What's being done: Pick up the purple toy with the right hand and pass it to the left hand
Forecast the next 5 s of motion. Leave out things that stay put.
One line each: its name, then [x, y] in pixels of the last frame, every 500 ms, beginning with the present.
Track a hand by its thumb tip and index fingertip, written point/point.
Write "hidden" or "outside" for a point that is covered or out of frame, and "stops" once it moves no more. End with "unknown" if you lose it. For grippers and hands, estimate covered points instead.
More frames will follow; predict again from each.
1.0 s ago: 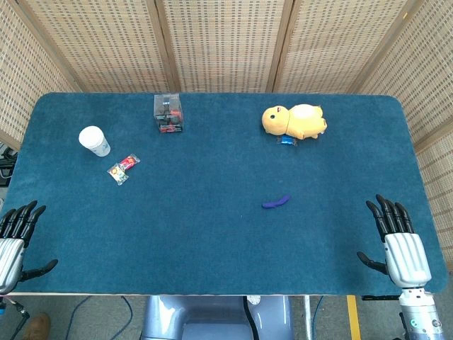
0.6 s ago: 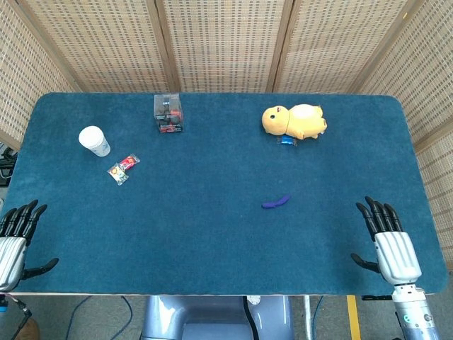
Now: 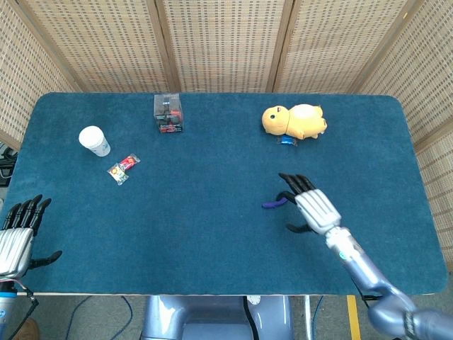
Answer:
purple toy: [276, 203] [276, 203] [276, 203] [276, 203] [277, 203] [276, 203] [271, 202] [254, 200] [225, 193] [200, 191] [198, 191]
left robot hand: [62, 252]/[51, 199] [63, 249]/[53, 198] [64, 250]/[54, 198] [64, 251]/[55, 199] [65, 251]/[57, 199] [66, 251]/[58, 200] [67, 251]/[58, 199] [69, 244]/[62, 193] [90, 224]/[94, 173] [136, 202]/[147, 166] [173, 191]/[183, 173]
right robot hand: [287, 225]/[277, 200] [272, 212]/[264, 196] [275, 210]/[269, 200] [282, 205]/[279, 198] [284, 205]/[280, 199] [283, 205]/[280, 199] [278, 203]/[275, 198] [262, 202]/[259, 197] [234, 196]/[232, 191] [210, 194]/[207, 189] [207, 194]/[205, 189]

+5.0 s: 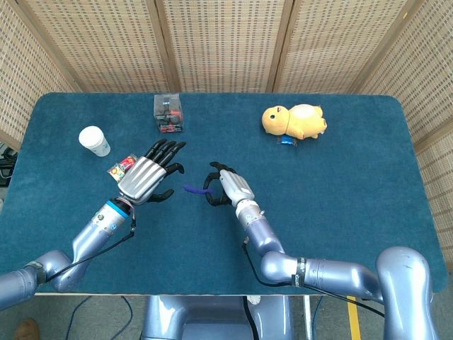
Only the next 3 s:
left robot hand: [173, 191]/[183, 173] [185, 199]/[194, 186] [189, 199]/[196, 188] [190, 200]/[196, 192] [190, 200]/[193, 194] [190, 198]/[192, 194] [189, 194]/[190, 191]

